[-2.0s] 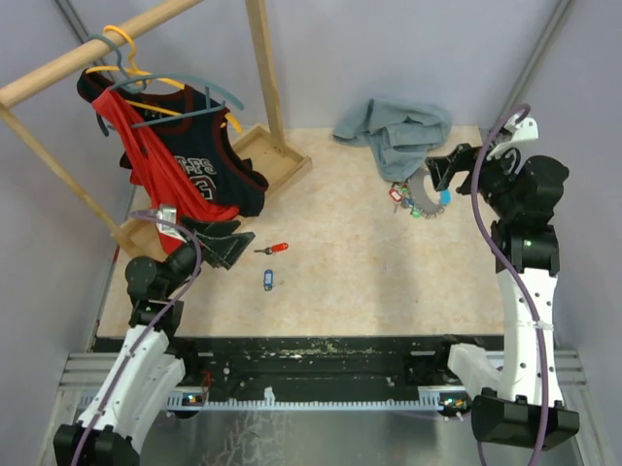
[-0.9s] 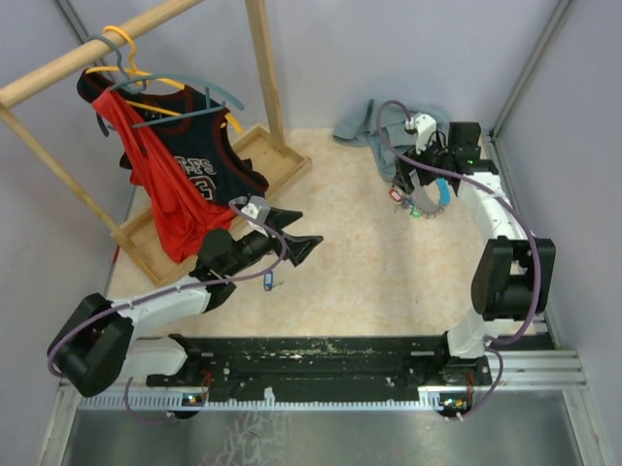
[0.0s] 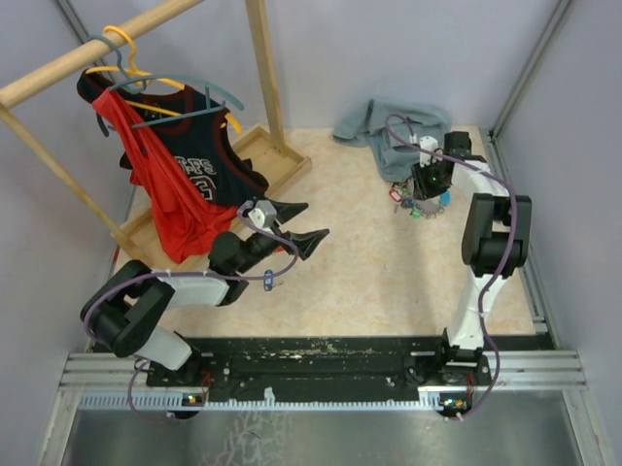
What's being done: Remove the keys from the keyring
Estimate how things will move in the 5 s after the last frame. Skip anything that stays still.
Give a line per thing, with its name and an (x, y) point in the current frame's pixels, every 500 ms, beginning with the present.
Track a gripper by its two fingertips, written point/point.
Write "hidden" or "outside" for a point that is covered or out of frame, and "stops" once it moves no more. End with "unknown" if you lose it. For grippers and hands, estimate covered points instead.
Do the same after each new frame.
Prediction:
large keyring with blue handle and tagged keys: (424, 192) (424, 192) (420, 197) (381, 229) (351, 256) (372, 252) (382, 249) stops
robot's left gripper: (309, 206)/(328, 229) (311, 207)/(328, 230) (311, 208)/(328, 232) (312, 218)/(326, 242) (315, 229)/(324, 245) stops
robot's right gripper: (414, 198)/(421, 195) (411, 201)/(415, 199) (408, 202)/(409, 202) (375, 213)/(375, 212) (352, 235)/(352, 235) (381, 224)/(381, 224) (400, 219)/(404, 215) (390, 235)/(397, 228) (394, 235)/(399, 229) (394, 236)/(397, 233) (394, 234)/(394, 234)

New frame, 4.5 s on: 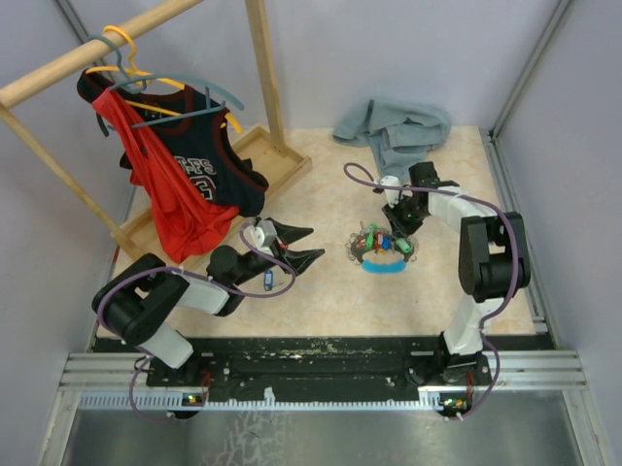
large keyring with blue handle and tagged keys: (382, 249) (384, 248) (387, 246) (354, 242) (342, 246) (348, 243) (348, 248) (349, 253) (345, 252) stops
robot's left gripper: (314, 231)/(324, 249) (314, 231)/(324, 250) (324, 237)/(328, 251) (338, 244)/(339, 250) (344, 253)/(344, 259) (344, 242)/(345, 250) (346, 240)/(347, 247) stops
robot's right gripper: (394, 237)/(396, 234) (394, 233)/(394, 232) (381, 221)/(382, 221) (360, 219)/(360, 219) (352, 230)/(352, 229) (351, 231)/(351, 230) stops

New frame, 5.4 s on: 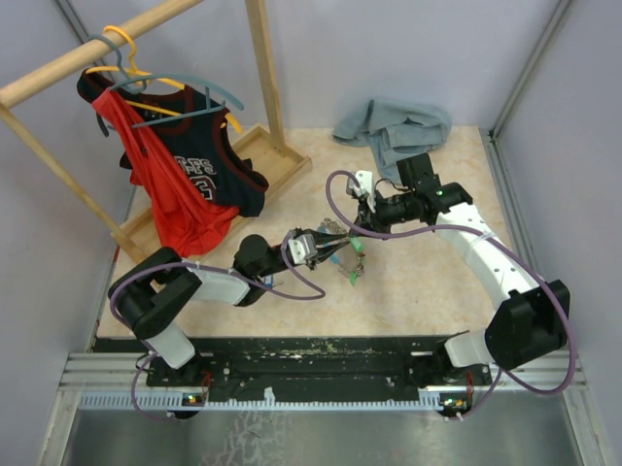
robot's left gripper: (347, 237)/(349, 242) (348, 237)/(350, 241) (350, 237)/(350, 238) (349, 236)/(349, 236) (346, 237)/(346, 237) (346, 238)/(346, 238) (346, 237)/(346, 237) (344, 235)/(344, 235) (341, 234)/(341, 234) (340, 232)/(342, 235) (337, 229)/(340, 236)

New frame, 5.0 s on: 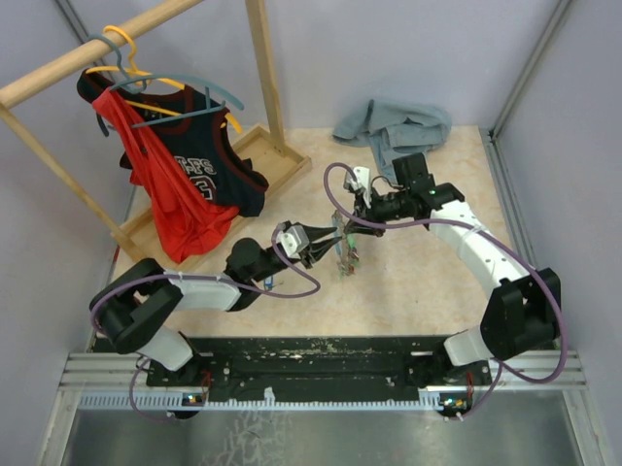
large keyring with blue handle and tagged keys: (344, 244) (347, 246) (349, 248) (346, 251) (343, 255) stops
robot's left gripper: (337, 229)/(341, 236) (341, 239)/(342, 241) (339, 259)/(340, 260) (341, 259)/(342, 262) (344, 252)/(345, 254) (344, 251)/(345, 253) (341, 247)/(343, 249) stops
robot's right gripper: (345, 230)/(345, 229) (349, 234)/(349, 233) (352, 235)/(352, 235) (350, 235)/(350, 234) (346, 238)/(346, 237) (344, 240)/(343, 239) stops

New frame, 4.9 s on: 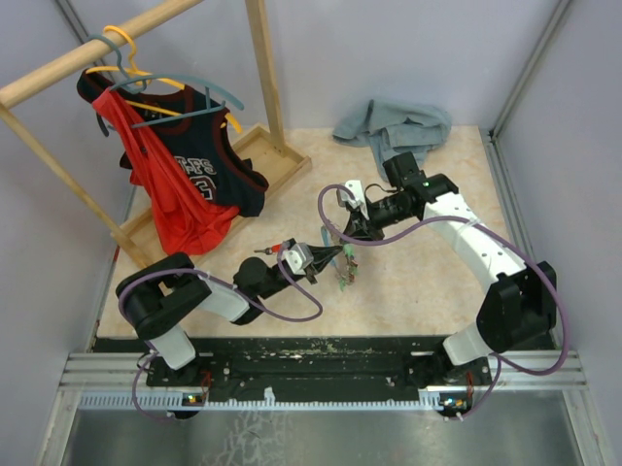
large keyring with blue handle and tagged keys: (339, 254) (336, 249) (327, 245) (328, 251) (333, 258) (334, 258) (334, 260) (336, 256) (333, 253) (322, 241) (324, 248)
robot's left gripper: (342, 248)/(342, 248) (337, 241)/(337, 241) (331, 235)/(331, 235) (331, 240)/(337, 247) (332, 251)/(336, 257) (333, 253)/(334, 255) (336, 254)/(337, 256) (338, 253)/(338, 253) (334, 248)/(334, 248) (326, 234)/(326, 234) (326, 235)/(329, 238)
robot's right gripper: (340, 242)/(340, 241) (332, 240)/(332, 240) (326, 234)/(326, 233) (331, 236)/(331, 235) (334, 242)/(334, 242) (334, 246)/(334, 245) (334, 246)/(334, 245) (334, 246)/(334, 245) (330, 245)/(330, 245) (320, 234)/(320, 233) (320, 235)/(320, 234)

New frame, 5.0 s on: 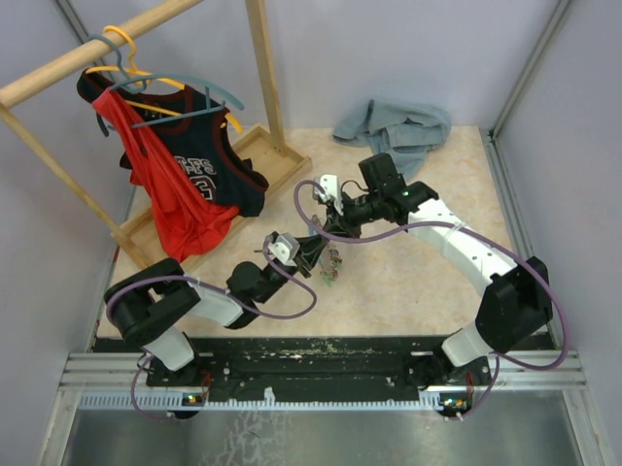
large keyring with blue handle and tagged keys: (325, 249) (330, 253) (329, 255) (330, 258) (330, 260) (329, 260) (329, 259) (331, 257) (324, 254) (320, 253) (317, 261)
robot's left gripper: (327, 236)/(330, 239) (329, 252)/(333, 258) (325, 251)/(327, 256) (329, 255)/(330, 257) (331, 255)/(331, 255) (330, 254)/(330, 254) (329, 252)/(330, 253) (330, 253)/(330, 253) (328, 246)/(328, 246) (324, 241)/(324, 241) (324, 249)/(328, 255)
robot's right gripper: (321, 235)/(321, 235) (327, 240)/(327, 240) (329, 243)/(329, 243) (329, 245)/(329, 244) (329, 246)/(329, 245) (329, 246)/(328, 245) (327, 247)/(327, 247) (326, 246)/(326, 246) (320, 244)/(320, 243) (317, 240)/(317, 239) (322, 243)/(322, 243)

